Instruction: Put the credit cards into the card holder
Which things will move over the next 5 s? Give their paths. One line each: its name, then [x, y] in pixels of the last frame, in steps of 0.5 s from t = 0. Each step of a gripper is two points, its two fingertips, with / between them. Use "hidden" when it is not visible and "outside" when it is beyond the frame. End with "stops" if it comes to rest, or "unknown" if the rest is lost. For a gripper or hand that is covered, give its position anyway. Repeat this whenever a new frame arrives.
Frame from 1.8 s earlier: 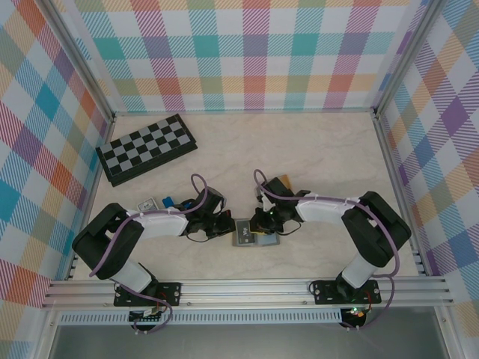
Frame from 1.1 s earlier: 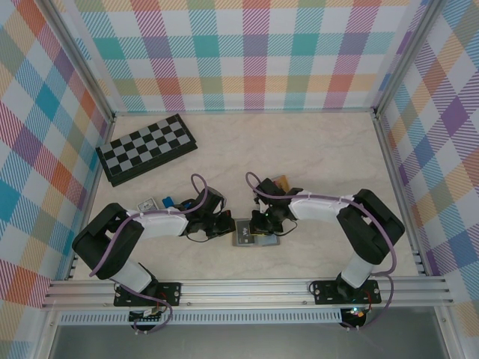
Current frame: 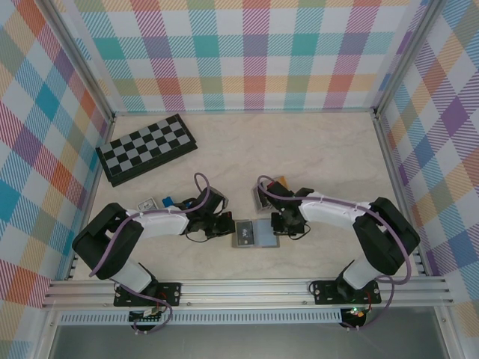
robot's left gripper: [234, 230]/[234, 230] [233, 231]/[233, 231] [226, 219]/[237, 217] [247, 198]/[260, 193] [253, 197]/[260, 193] stops
robot's right gripper: [279, 232]/[284, 232] [283, 227]/[289, 228] [282, 193]/[289, 192] [276, 192]/[281, 192] [273, 191]/[278, 190] [273, 193]/[280, 192] [275, 191]/[282, 189] stops

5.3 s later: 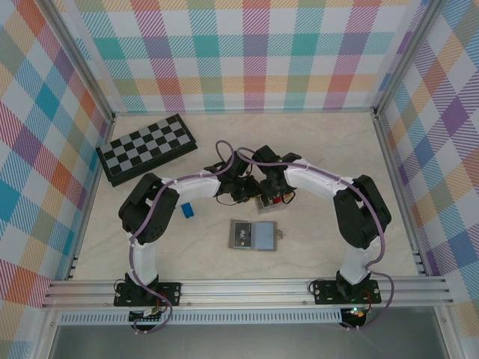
robot's right gripper: [274, 192]/[282, 189] [278, 187]/[285, 184] [278, 188]/[280, 187] [277, 186]/[277, 186] [272, 190]/[272, 189] [270, 190]/[272, 190] [274, 188]/[275, 188] [275, 189]/[277, 188] [273, 192]/[276, 191] [271, 192]/[274, 191] [271, 193]/[272, 193]

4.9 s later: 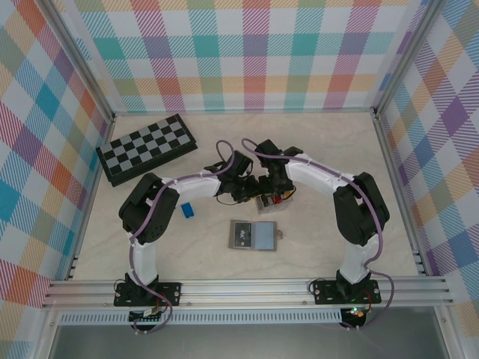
red credit card: [275, 192] [281, 188] [282, 185] [265, 181] [263, 182] [256, 195] [244, 229] [249, 232] [252, 233] [256, 234] [259, 236]
robot's left gripper: [257, 195]/[260, 194] [256, 196]/[261, 194] [249, 185]/[260, 178] [261, 177]/[264, 172] [260, 180]/[262, 178] [250, 193]/[250, 193] [240, 227]/[240, 227] [245, 229]/[245, 229] [250, 231]/[250, 231] [251, 233]/[251, 233] [255, 235]/[258, 234]
robot's right gripper: [271, 193]/[272, 193] [276, 186]/[276, 186] [284, 189]/[284, 189] [267, 180]/[267, 180] [267, 181]/[268, 181] [274, 198]/[284, 204] [268, 224]/[283, 228] [269, 230]/[282, 233] [273, 231]/[280, 233] stops

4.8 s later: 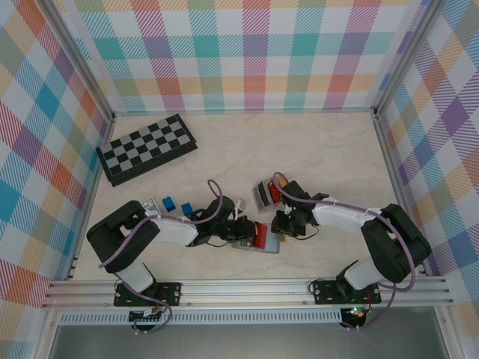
red credit card: [259, 235] [260, 237] [265, 239] stops
robot's left gripper: [256, 233]/[257, 233] [250, 236]/[255, 235] [256, 237]/[258, 236] [260, 239]/[263, 238] [255, 240]/[262, 239] [246, 238]/[253, 237] [242, 225]/[252, 224] [247, 195]/[256, 191] [252, 199]/[260, 195] stops
robot's right gripper: [274, 232]/[280, 233] [272, 232]/[283, 235] [276, 235]/[282, 237] [276, 235]/[281, 237] [277, 235]/[281, 237] [277, 235]/[281, 236] [277, 224]/[287, 226] [288, 185]/[299, 186] [284, 189]/[296, 189] [282, 188]/[294, 187] [285, 186]/[294, 185]

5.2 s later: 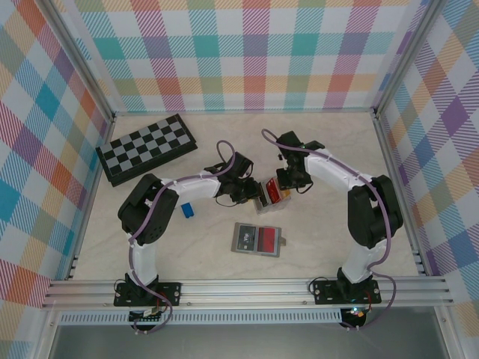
gold credit card: [284, 187] [284, 187] [284, 187] [284, 187] [284, 187] [284, 187] [284, 187] [284, 188] [283, 188] [283, 188] [282, 196]
robot's right gripper: [285, 186]/[292, 185] [287, 185]/[293, 184] [289, 184]/[292, 183] [283, 185]/[292, 184] [283, 189]/[292, 187] [287, 186]/[292, 185] [288, 185]/[288, 185] [282, 184]/[282, 184] [279, 186]/[281, 186] [280, 188]/[281, 188] [288, 183]/[289, 183]

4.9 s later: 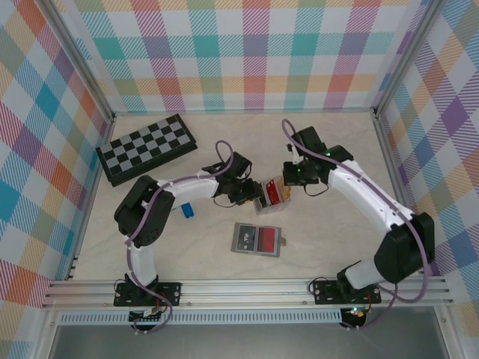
gold credit card: [284, 188] [275, 227] [277, 234] [280, 239] [279, 238] [277, 237] [275, 235] [275, 235] [274, 236] [270, 233] [269, 232]
robot's left gripper: [252, 199]/[260, 196] [234, 208]/[245, 204] [227, 227]/[238, 224] [231, 235]/[241, 232] [230, 235]/[240, 233] stops
robot's right gripper: [287, 179]/[288, 179] [278, 225]/[278, 225] [282, 238]/[282, 238] [280, 237]/[280, 237] [279, 236]/[280, 236] [279, 236]/[279, 236] [275, 233]/[276, 233] [276, 231]/[277, 231] [274, 234]/[275, 234] [272, 230]/[273, 230] [266, 230]/[267, 231]

